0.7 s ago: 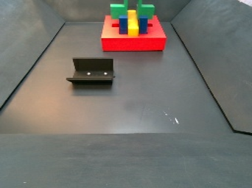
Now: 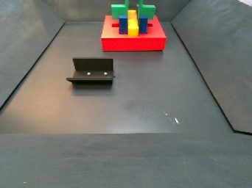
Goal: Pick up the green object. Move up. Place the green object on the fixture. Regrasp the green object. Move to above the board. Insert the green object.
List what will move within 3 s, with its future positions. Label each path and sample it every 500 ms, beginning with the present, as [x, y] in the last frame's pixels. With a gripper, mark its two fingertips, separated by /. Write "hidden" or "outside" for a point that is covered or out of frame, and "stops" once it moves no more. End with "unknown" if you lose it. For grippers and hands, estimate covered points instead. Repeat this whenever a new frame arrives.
green arch-shaped block: [133, 6] [133, 9] [133, 12] [133, 13] [133, 11] [133, 13] [133, 14]
gripper: outside outside [127, 1]/[136, 1] [127, 1]/[137, 2] [127, 0]/[136, 1] [127, 2]/[137, 2] [127, 4]/[137, 4]

